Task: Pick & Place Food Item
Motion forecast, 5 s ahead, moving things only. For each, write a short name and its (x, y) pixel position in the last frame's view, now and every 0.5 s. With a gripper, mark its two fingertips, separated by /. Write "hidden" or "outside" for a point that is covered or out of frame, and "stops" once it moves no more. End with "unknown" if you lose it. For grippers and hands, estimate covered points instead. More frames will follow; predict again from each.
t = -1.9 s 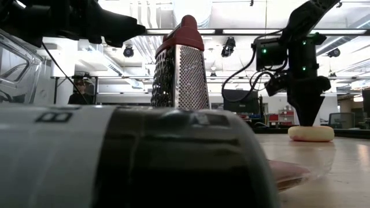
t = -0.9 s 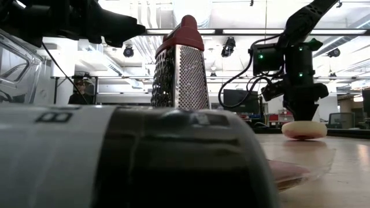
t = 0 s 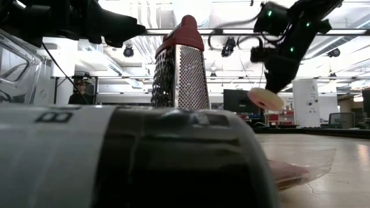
pink frosted donut: (266, 99) (260, 71) (276, 22) (305, 0) hidden hidden hidden hidden hidden hidden hidden
robot's left gripper: (145, 30)/(136, 23) (145, 31)/(136, 24) (145, 32)/(136, 25) (145, 32)/(136, 25) (144, 35)/(135, 28) (144, 35)/(135, 28) (144, 35)/(135, 28) (144, 35)/(135, 28) (144, 35)/(135, 28) (144, 34)/(135, 28) (128, 44)/(116, 37)
robot's right gripper: (262, 103)/(262, 103) (255, 76)/(255, 76) (255, 27)/(255, 27) outside outside outside outside outside outside outside outside

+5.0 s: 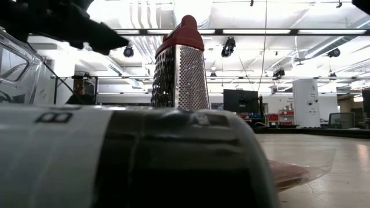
cream drizzled donut: hidden hidden hidden hidden hidden hidden hidden hidden hidden (112, 108) (119, 91)
red-handled box grater: (180, 84) (180, 84) (180, 84) (180, 84) (181, 84) (183, 85) (186, 85) stops
robot's left gripper: (128, 44)/(116, 37) (118, 70)/(108, 59) (120, 90)/(109, 80) (124, 114)/(115, 110) (121, 121)/(113, 119) (114, 128)/(106, 126) (110, 148)/(100, 149) (112, 138)/(107, 138) (108, 139)/(108, 139) (113, 121)/(113, 121) (124, 89)/(124, 89)
robot's right gripper: outside (358, 43)/(334, 46) (336, 46)/(321, 44) (336, 53)/(321, 50) (337, 53)/(322, 49) (337, 53)/(322, 49) (337, 52)/(322, 48) (334, 50)/(320, 46) (334, 49)/(320, 46) (334, 48)/(320, 45) (318, 34)/(309, 33)

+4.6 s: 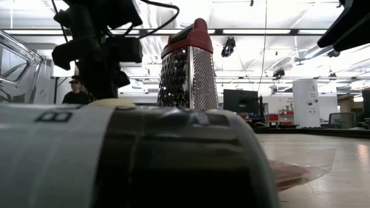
cream drizzled donut: (112, 108) (120, 86) (129, 65) (138, 43) hidden hidden hidden hidden hidden (334, 24) (257, 48)
robot's left gripper: (115, 116)/(115, 116) (126, 80)/(126, 80) (134, 61)/(134, 61) (145, 47)/(145, 47) (178, 11)/(178, 11) outside outside outside outside (332, 25)/(332, 25) (253, 51)/(253, 51)
robot's right gripper: (334, 48)/(320, 45) (316, 32)/(308, 30) outside outside outside outside outside outside outside (338, 12)/(322, 18) (320, 17)/(303, 22)

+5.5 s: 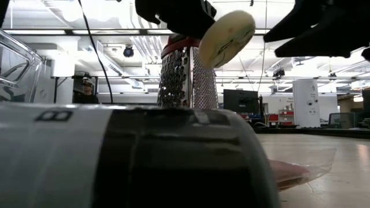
cream drizzled donut: (227, 40) (223, 47) (220, 51) (220, 49) (221, 46) (222, 46) (222, 45) (222, 45) (223, 46) (225, 48) (238, 49)
robot's left gripper: (230, 42)/(230, 42) (224, 57)/(224, 57) (224, 53)/(224, 53) (224, 53)/(224, 53) (225, 51)/(225, 51) (226, 50)/(226, 50) (226, 50)/(226, 50) (226, 50)/(226, 50) (230, 49)/(225, 45) (208, 36)/(196, 27) (178, 3)/outside
robot's right gripper: (275, 54)/(264, 41) (265, 54)/(255, 38) (255, 55)/(246, 35) (248, 48)/(239, 25) (233, 48)/(226, 28) (232, 44)/(228, 32) (231, 40)/(230, 39) (231, 40)/(230, 40) (231, 41)/(231, 40) (232, 43)/(232, 43) (245, 43)/(245, 43)

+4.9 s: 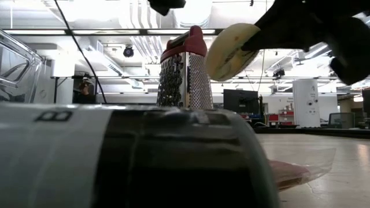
cream drizzled donut: (233, 52) (272, 29) (332, 18) (369, 32) hidden hidden hidden hidden hidden hidden hidden
robot's left gripper: (185, 6)/outside (157, 2)/outside (152, 16)/(136, 3) stops
robot's right gripper: (241, 45)/(241, 45) (272, 16)/(271, 16) (342, 4)/(342, 4) outside outside outside outside outside outside outside outside

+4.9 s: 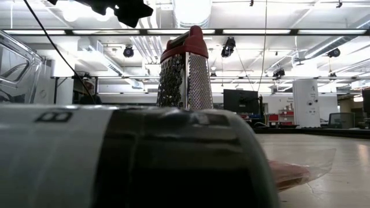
robot's left gripper: (152, 13)/(137, 2) (152, 13)/(136, 2) (153, 10)/outside (135, 10)/(123, 1) (113, 17)/(102, 7) (109, 29)/(98, 21) (110, 33)/(99, 24) (114, 28)/(105, 19) (126, 39)/(119, 32) (129, 46)/(125, 41) (129, 47)/(125, 42)
robot's right gripper: outside outside outside outside outside outside outside (288, 5)/(281, 14) (265, 41)/(262, 44) (246, 65)/(245, 68) (225, 90)/(225, 91)

